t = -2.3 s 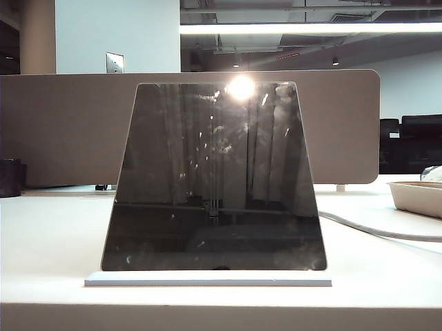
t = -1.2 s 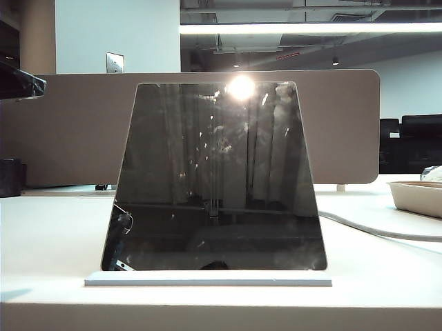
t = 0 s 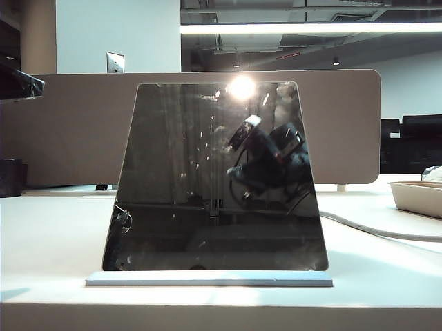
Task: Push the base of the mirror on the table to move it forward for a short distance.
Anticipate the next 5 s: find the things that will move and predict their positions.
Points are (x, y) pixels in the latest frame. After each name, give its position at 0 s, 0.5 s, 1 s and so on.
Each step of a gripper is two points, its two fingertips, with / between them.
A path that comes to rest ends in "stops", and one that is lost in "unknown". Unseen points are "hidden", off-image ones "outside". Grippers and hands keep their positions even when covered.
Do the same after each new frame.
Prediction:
rectangular mirror with white base: (213, 185) (213, 185) (213, 185) (213, 185) (213, 184) (213, 184) (209, 182) (210, 178) (216, 176) (211, 174) (201, 171)
robot's right gripper: outside (233, 191)/(234, 191) (219, 235)/(220, 235) (222, 273)/(223, 273) (226, 279)/(227, 278) (230, 276)/(231, 276) (232, 270)/(233, 270) (228, 262)/(229, 262) (244, 251)/(245, 251) (233, 242)/(233, 242) (206, 234)/(206, 234)

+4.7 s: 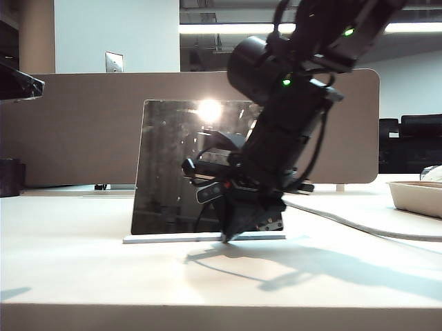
rectangular mirror with white base: (207, 172) (196, 171) stops
robot's left gripper: (41, 86)/(41, 86) (41, 86)/(41, 86) (41, 86)/(41, 86) (41, 86)/(41, 86) (41, 86)/(41, 86) (41, 86)/(41, 86) (27, 93)/(27, 93) outside outside stops
robot's right gripper: (221, 238)/(222, 238) (202, 231)/(203, 231) (211, 225)/(212, 225) (205, 222)/(205, 222) (201, 219)/(201, 219) (200, 181)/(201, 181) (222, 25)/(223, 25) outside outside outside outside

